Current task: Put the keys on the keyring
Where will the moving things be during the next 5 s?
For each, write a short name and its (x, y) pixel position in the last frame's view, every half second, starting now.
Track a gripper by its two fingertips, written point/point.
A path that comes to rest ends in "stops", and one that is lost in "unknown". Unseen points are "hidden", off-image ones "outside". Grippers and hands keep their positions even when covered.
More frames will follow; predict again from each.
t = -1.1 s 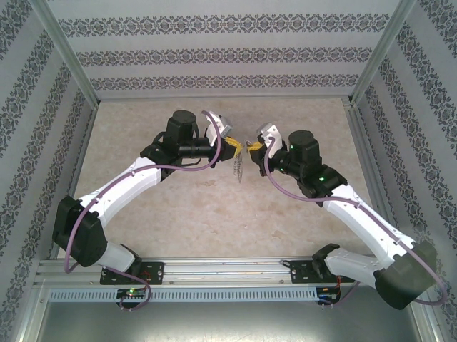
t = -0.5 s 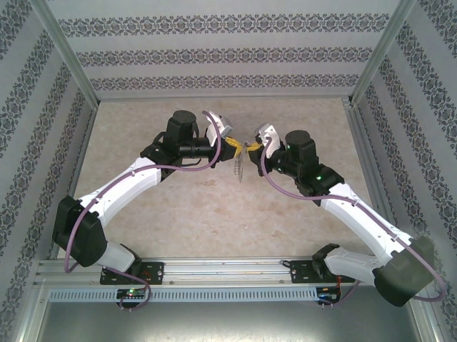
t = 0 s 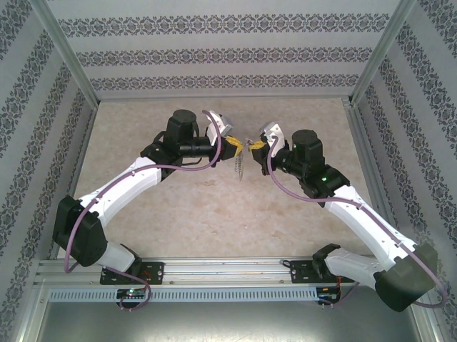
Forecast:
metal keyring plate with rings: (239, 162) (241, 160) (242, 158) (241, 154) (231, 146) (221, 138) (219, 141) (222, 153) (224, 157) stops
key with purple tag: (250, 143) (250, 140) (251, 138) (251, 136) hidden hidden hidden hidden (233, 183) stops
robot's left gripper: (242, 147)/(242, 147) (242, 147)/(242, 147) (242, 147)/(242, 147) (239, 143)/(243, 151) (223, 141)/(234, 153) (190, 133)/(208, 142) (184, 132)/(204, 140) (187, 134)/(205, 142) (188, 131)/(207, 140) (181, 134)/(205, 142) (161, 143)/(188, 149)
robot's right gripper: (252, 147)/(252, 146) (249, 149)/(249, 149) (249, 147)/(249, 146) (253, 138)/(253, 138) (251, 139)/(251, 139) (231, 120)/(232, 120) (235, 159)/(235, 159) (236, 174)/(237, 174) (229, 197)/(238, 191) (251, 173)/(270, 167) (287, 156)/(313, 157)

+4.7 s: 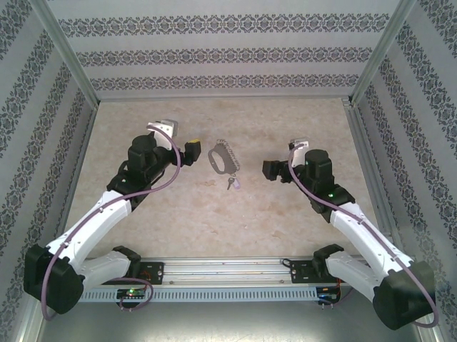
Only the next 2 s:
robot's left gripper: (172, 133)/(197, 140) (155, 149)/(182, 155) (137, 157)/(163, 159) (141, 165)/(165, 169) (137, 156)/(161, 157)
robot's right gripper: (265, 162)/(288, 158) (293, 155)/(320, 158) (303, 156)/(329, 160) (296, 162)/(322, 162) (300, 150)/(324, 152)

